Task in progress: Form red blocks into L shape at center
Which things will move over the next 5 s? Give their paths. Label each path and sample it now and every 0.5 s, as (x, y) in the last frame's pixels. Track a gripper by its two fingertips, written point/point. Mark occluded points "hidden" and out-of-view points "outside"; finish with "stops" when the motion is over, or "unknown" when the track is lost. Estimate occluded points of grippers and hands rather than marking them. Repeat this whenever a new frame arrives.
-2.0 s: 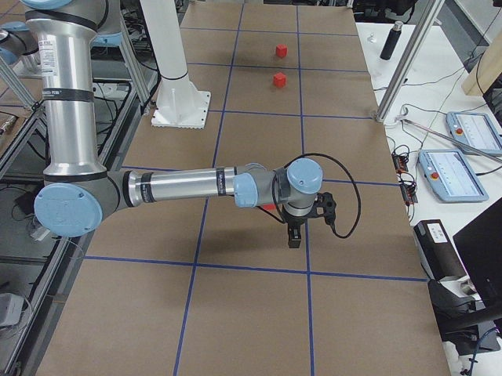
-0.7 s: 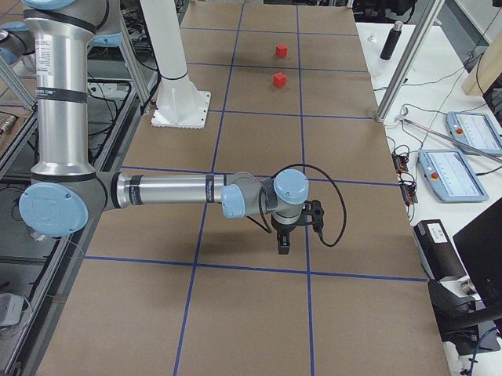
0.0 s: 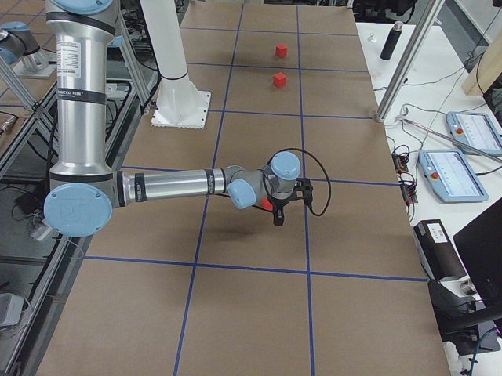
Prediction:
red block: (268, 204) (268, 204) (268, 204) (268, 204) (273, 186) (275, 165) (275, 139) (274, 113) (273, 106) stops
robot's right gripper: (274, 199)/(276, 221) (270, 191)/(273, 211) (268, 188)/(271, 208) (267, 189)/(269, 207) (267, 188)/(269, 199) (275, 150)/(274, 161) (274, 109)/(272, 117) (275, 98)/(273, 106) (272, 101)/(271, 108) stops

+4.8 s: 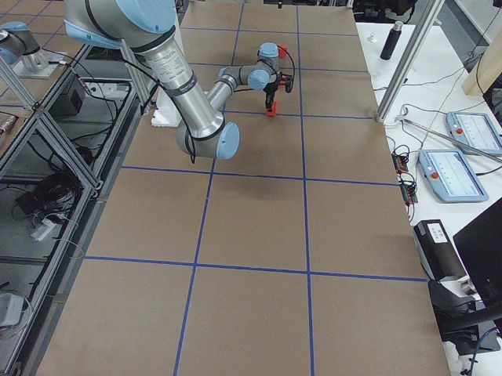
robot's left gripper: (280, 2)/(278, 6) (280, 2)/(278, 6) (280, 2)/(278, 6) (283, 2)/(282, 7) (288, 13)/(286, 18) (279, 41)/(284, 47) (271, 56)/(281, 63) (274, 59)/(284, 66) (270, 64)/(281, 71) (271, 68)/(281, 75) (272, 69)/(282, 77)
robot's right gripper: (271, 104)/(270, 111) (270, 104)/(269, 111) (270, 103)/(269, 113) (271, 94)/(270, 107) (276, 101)/(274, 117) (283, 126)/(281, 142) (285, 139)/(284, 155) (284, 145)/(283, 162) (287, 152)/(286, 169) stops

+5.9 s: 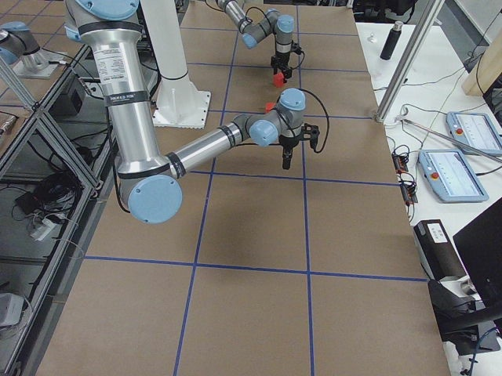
robot's left gripper: (275, 74)/(284, 81) (282, 74)/(287, 78) (291, 79)/(295, 84) (296, 95)/(296, 102) (294, 100)/(293, 107) (290, 103)/(290, 110) (284, 106)/(284, 113) (284, 106)/(283, 113) stops

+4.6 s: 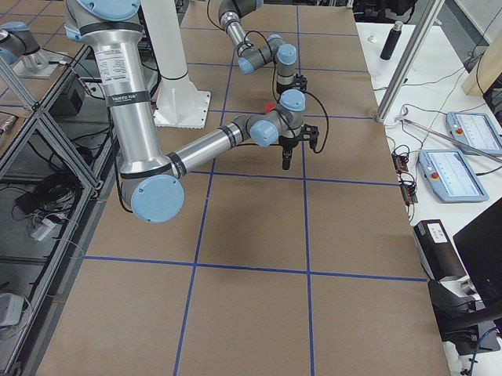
robot's left gripper: (282, 106)/(282, 113) (280, 106)/(280, 113) (280, 106)/(279, 113) (280, 106)/(279, 113) (280, 106)/(279, 113) (280, 102)/(279, 113) (282, 96)/(282, 107) (281, 73)/(280, 82) (279, 46)/(279, 54) (277, 37)/(281, 45) (276, 37)/(282, 45)

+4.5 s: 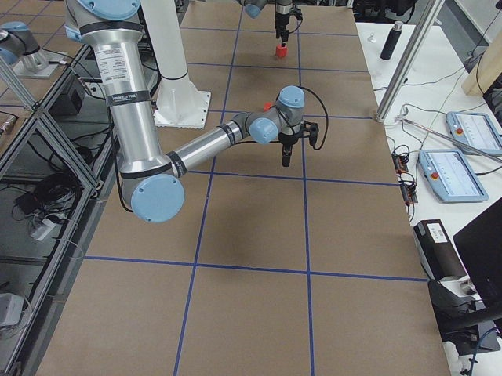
red block: (281, 51) (281, 51) (281, 51) (281, 51) (283, 51) (292, 51) (289, 62) (282, 78) hidden hidden hidden
robot's left gripper: (277, 37)/(281, 45) (276, 37)/(282, 45) (277, 41)/(282, 48) (277, 43)/(283, 50) (282, 45)/(286, 49) (292, 44)/(297, 47) (286, 57)/(294, 60) (279, 74)/(287, 78) (276, 87)/(285, 89) (281, 93)/(290, 95) (280, 95)/(290, 97)

